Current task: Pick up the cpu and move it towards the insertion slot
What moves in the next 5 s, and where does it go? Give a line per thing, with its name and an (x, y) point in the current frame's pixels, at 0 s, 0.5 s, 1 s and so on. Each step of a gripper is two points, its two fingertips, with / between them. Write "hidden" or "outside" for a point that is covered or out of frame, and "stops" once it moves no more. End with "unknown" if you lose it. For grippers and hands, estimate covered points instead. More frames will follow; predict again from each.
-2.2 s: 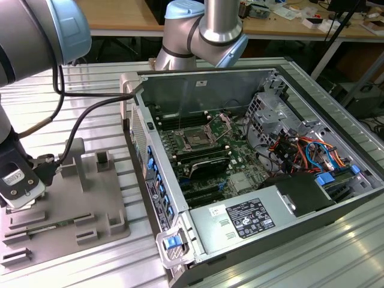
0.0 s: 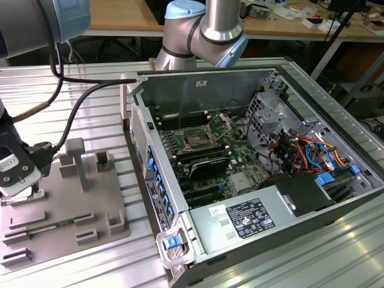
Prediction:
square silver CPU: (14, 191) (13, 190) (11, 188) (10, 187) (7, 183) (5, 179) (3, 175) (2, 172) (1, 169) (0, 166) (0, 162)
gripper: (40, 193)/(11, 200) (39, 189)/(9, 196) (39, 188)/(8, 195) (38, 185)/(7, 192) (36, 182)/(4, 189) (34, 179)/(2, 186) (32, 176)/outside (30, 173)/outside (29, 171)/outside (28, 168)/outside (27, 166)/outside

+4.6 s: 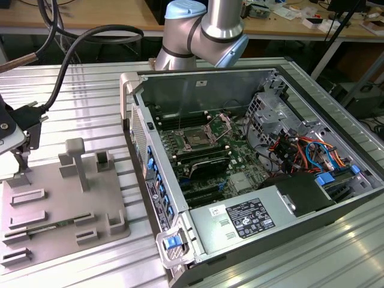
square silver CPU: (0, 166) (0, 161) (0, 157) (0, 153) (0, 148) (0, 145) (0, 142) (0, 140) (2, 140) (5, 139) (8, 139)
gripper: (28, 168)/outside (26, 166)/outside (25, 163)/outside (22, 158)/outside (20, 153)/outside (17, 147)/outside (16, 146)/outside (25, 144)/outside (36, 143)/outside (39, 142)/(1, 148) (40, 142)/(2, 148)

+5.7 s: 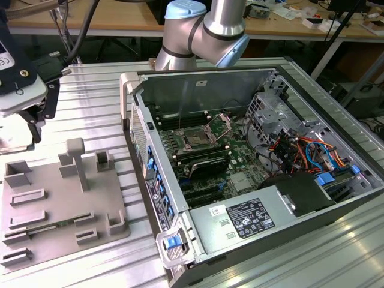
square silver CPU: (12, 139) (22, 137) (32, 136) (41, 135) (43, 135) (46, 135) (52, 134) (64, 132) (76, 130) (81, 129) (86, 128)
gripper: (40, 142)/(2, 148) (47, 141)/(9, 147) (56, 139)/(20, 145) (64, 138)/(28, 144) (67, 138)/(31, 143) (67, 138)/(31, 143) (73, 137)/(39, 142) (85, 135)/(52, 140) (95, 133)/(62, 138) (103, 132)/(71, 137) (106, 131)/(75, 136)

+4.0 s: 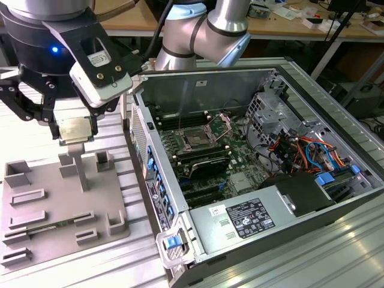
square silver CPU: (76, 130) (81, 129) (86, 128) (91, 128) (102, 126) (118, 124) (133, 122) (149, 120) (160, 119) (166, 118) (171, 118)
gripper: (95, 133)/(62, 138) (103, 132)/(71, 137) (106, 131)/(75, 136) (107, 130)/(76, 135) (118, 128)/(88, 133) (128, 126)/(99, 131) (144, 124)/(116, 128) (161, 121)/(134, 126) (173, 119)/(148, 123) (179, 119)/(155, 122) (180, 118)/(156, 122)

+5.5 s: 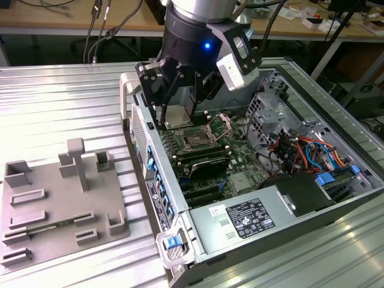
square silver CPU: (177, 117) (187, 116) (194, 115) (200, 114) (205, 113) (208, 112) (208, 112) (207, 109) (205, 107) (205, 104) (207, 100)
gripper: (188, 117)/(163, 121) (196, 116)/(173, 120) (204, 115)/(181, 118) (209, 114)/(187, 117) (214, 113)/(192, 117) (217, 113)/(195, 116) (217, 113)/(195, 116) (216, 111)/(194, 115) (214, 109)/(193, 112) (213, 105)/(192, 108) (215, 102)/(194, 105)

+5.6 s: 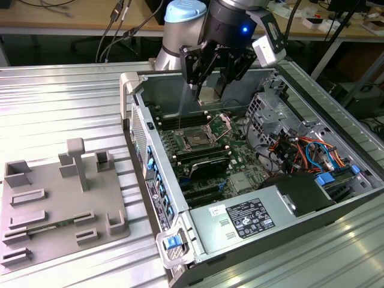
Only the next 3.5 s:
square silver CPU: (208, 96) (210, 92) (211, 87) (212, 83) (214, 78) (216, 76) stops
gripper: (216, 98)/(196, 100) (217, 90)/(198, 92) (219, 86)/(200, 88) (220, 83)/(201, 85) (221, 80)/(203, 81) (222, 76)/(204, 77) stops

